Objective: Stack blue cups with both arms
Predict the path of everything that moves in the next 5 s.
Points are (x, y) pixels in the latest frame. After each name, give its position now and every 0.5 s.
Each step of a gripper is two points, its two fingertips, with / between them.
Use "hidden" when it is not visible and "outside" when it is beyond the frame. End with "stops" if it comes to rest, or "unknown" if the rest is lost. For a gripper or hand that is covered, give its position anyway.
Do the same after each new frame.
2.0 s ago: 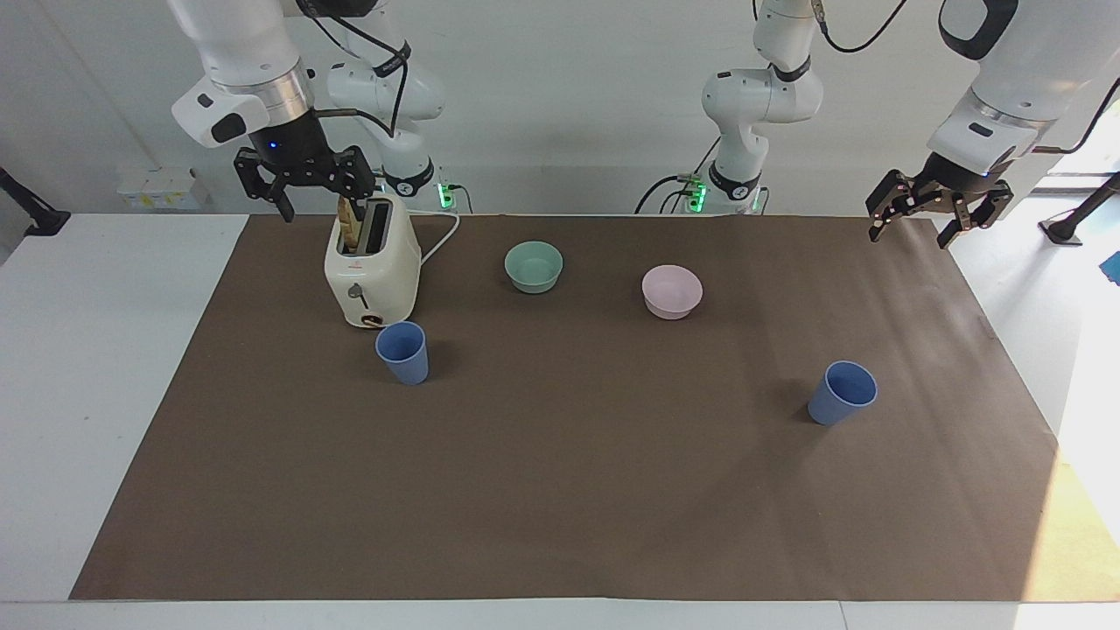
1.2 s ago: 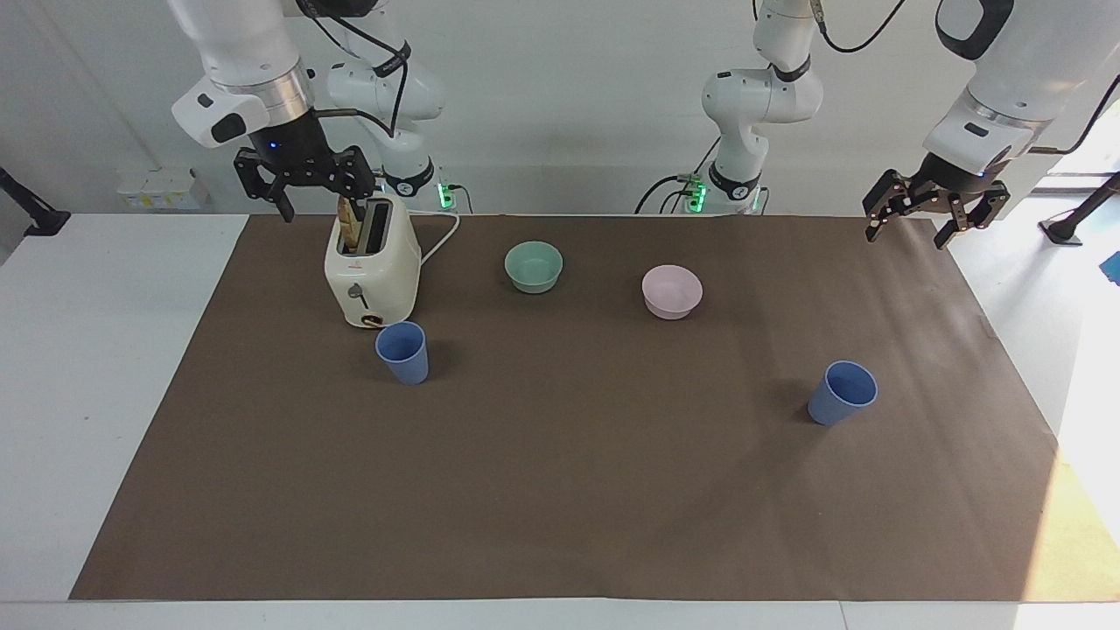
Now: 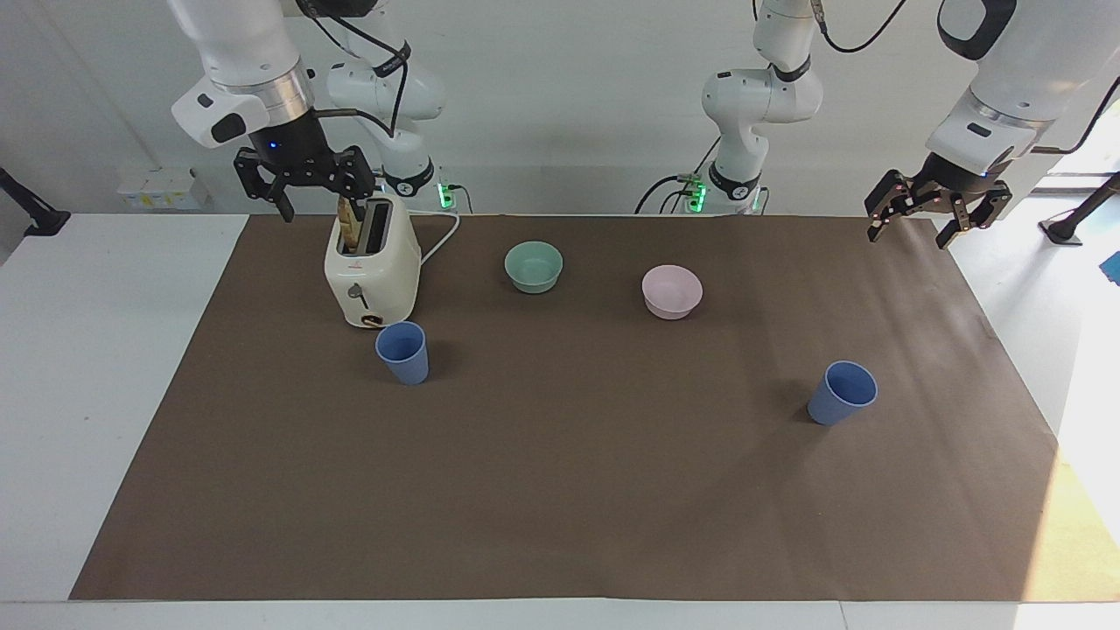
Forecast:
robot's left gripper: (876, 238)/(940, 243) (875, 238)/(939, 244) (874, 238)/(938, 244) (874, 238)/(938, 244) (874, 238)/(938, 244) (875, 238)/(939, 244) (889, 244)/(953, 249) (912, 286)/(975, 289) (899, 337)/(958, 342) (869, 369)/(916, 375) (864, 389)/(882, 391)

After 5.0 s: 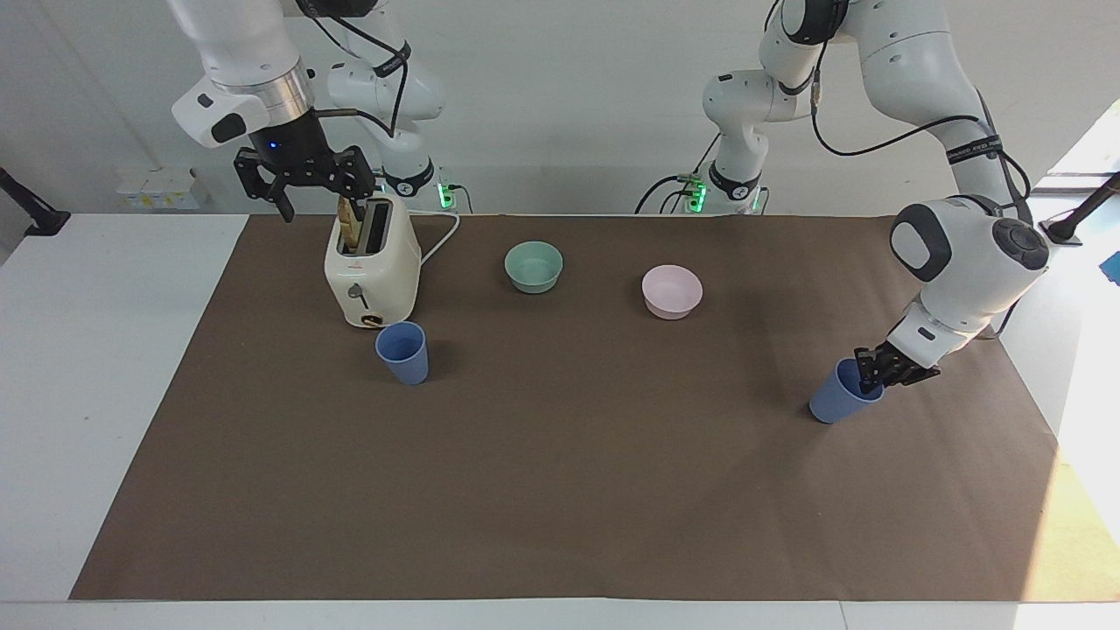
blue cup: (845, 390) (820, 388) (694, 378) (642, 363) (615, 355) stops
robot's left gripper: (865, 390)/(877, 391) (843, 391)/(847, 391) (716, 378)/(718, 378) (641, 357)/(643, 357) (624, 354)/(647, 354) (668, 331)/(719, 333) (783, 299)/(840, 305) (872, 270)/(934, 277) (878, 263)/(942, 270) (879, 250)/(942, 256) (892, 239)/(955, 244)
robot's right gripper: (292, 218)/(358, 218) (292, 218)/(358, 218) (292, 218)/(358, 218) (290, 222)/(357, 222) (289, 224)/(356, 223) (279, 228)/(344, 229) (299, 271)/(359, 272) (331, 325)/(383, 326) (348, 349)/(396, 349) (381, 351)/(402, 350) (384, 339)/(387, 339)

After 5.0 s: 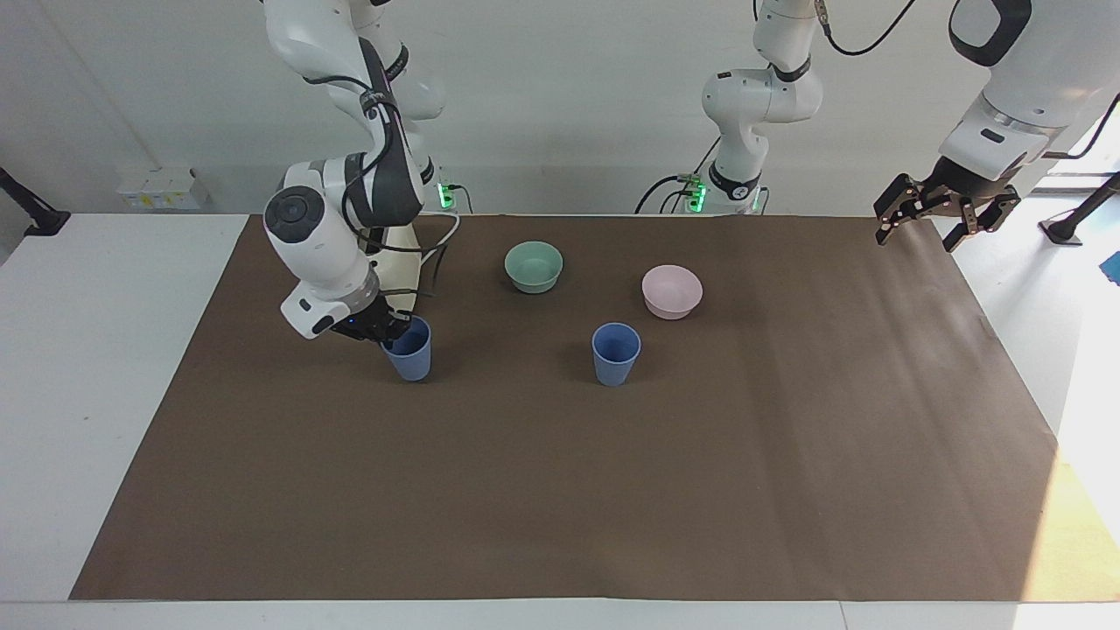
blue cup: (408, 347) (488, 299) (598, 279) (632, 293) (629, 309) (621, 329) (616, 346) stops
robot's right gripper: (384, 340)/(386, 340) (444, 288)/(447, 289) (564, 267)/(567, 267) (605, 282)/(608, 282) (601, 301)/(604, 302) (597, 318)/(599, 318) (583, 319)/(607, 321) (509, 289)/(565, 295) (364, 220)/(431, 220) (271, 200)/(342, 201) (303, 212)/(372, 206)

